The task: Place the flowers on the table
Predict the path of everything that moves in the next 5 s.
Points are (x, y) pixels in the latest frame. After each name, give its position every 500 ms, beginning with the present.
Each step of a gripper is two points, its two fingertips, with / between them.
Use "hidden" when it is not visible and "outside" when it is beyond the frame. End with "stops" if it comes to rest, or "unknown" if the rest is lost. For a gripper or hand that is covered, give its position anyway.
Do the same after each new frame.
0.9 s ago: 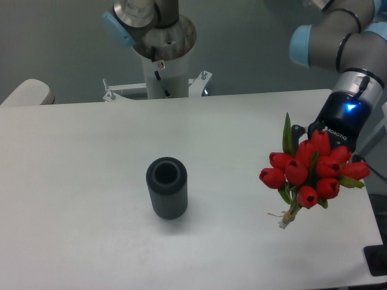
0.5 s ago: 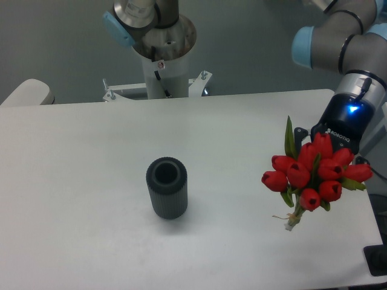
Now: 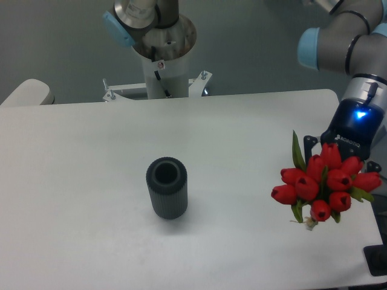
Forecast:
red tulip bouquet: (323, 183) (319, 188) (308, 190) (291, 188) (281, 189) (269, 194) (263, 202) (264, 211) (265, 217) stops
gripper: (327, 205)/(309, 196) (342, 206)/(325, 199) (321, 191)/(307, 185) (308, 180)/(296, 175) (294, 179)/(283, 175) (281, 185)/(270, 180) (272, 194)/(261, 188) (294, 202)/(261, 188) (331, 210)/(292, 196) (347, 216)/(303, 200) (371, 202)/(328, 182)

